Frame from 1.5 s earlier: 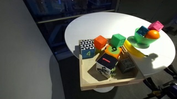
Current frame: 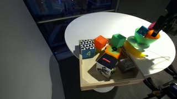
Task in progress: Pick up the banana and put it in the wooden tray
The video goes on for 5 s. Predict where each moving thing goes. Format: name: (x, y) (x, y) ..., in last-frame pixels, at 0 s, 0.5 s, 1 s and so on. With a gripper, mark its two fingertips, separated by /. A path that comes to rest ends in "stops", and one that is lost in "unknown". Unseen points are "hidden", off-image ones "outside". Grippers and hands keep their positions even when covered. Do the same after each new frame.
yellow banana: (133, 50) (133, 50) (133, 50) (133, 50) (133, 50) (134, 50) (134, 50) (135, 49) (135, 48) stops
green bowl: (146, 38) (146, 38) (146, 38) (146, 38) (147, 38) (147, 39) (147, 39) (148, 39) (148, 38) (149, 38) (151, 37)
pink cube: (156, 27) (156, 27) (156, 27) (156, 27) hidden hidden hidden hidden hidden (159, 28) (162, 28)
gripper: (165, 32)/(154, 37) (165, 32)/(154, 36) (160, 39)/(150, 43) (149, 43)/(139, 47) (140, 44)/(131, 47) (138, 44)/(129, 48) (135, 45)/(130, 47) (133, 44)/(131, 45) (132, 43)/(131, 43) (137, 42)/(130, 44) (143, 40)/(134, 45)

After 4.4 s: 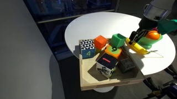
yellow banana: (136, 47) (136, 47) (137, 47) (137, 47) (137, 46) (138, 44) (137, 42) (134, 37) (129, 35) (126, 35) (123, 35)
green bowl: (149, 38) (151, 37) (152, 37) (152, 37) (152, 37) (153, 37) stops
orange fruit: (153, 36) (155, 35) (157, 35) (157, 35) (156, 36) (157, 35) (158, 34) stops
pink cube: (158, 28) (161, 28) hidden hidden (163, 28) hidden hidden (165, 28) stops
green cube: (118, 40) (118, 40) (118, 40) (118, 40) (118, 40) (118, 40) (118, 40) (118, 40) (118, 40) (116, 41) (114, 42)
gripper: (135, 42)/(130, 44) (142, 40)/(133, 45) (145, 41)/(136, 46) (145, 43)/(136, 48) (143, 44)/(136, 48) (141, 45)/(137, 47) (141, 42)/(136, 44) (137, 37)/(133, 39) (132, 36)/(128, 38) (129, 34)/(125, 36) (127, 35)/(124, 38)

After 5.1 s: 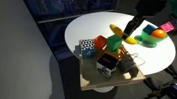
yellow banana: (123, 35) (125, 37) (127, 40) (125, 42) (121, 43) (119, 43) stops
green cube: (114, 42) (114, 43) (114, 43) (114, 43) (112, 43) (111, 43) stops
gripper: (127, 36)/(124, 39) (131, 38)/(127, 42) (132, 40)/(129, 43) (129, 42)/(126, 45) (125, 43)/(122, 46) (124, 42)/(119, 47) (126, 38)/(118, 44) (130, 32)/(120, 36) (138, 26)/(127, 28) (147, 25)/(135, 27) (158, 26)/(145, 29)

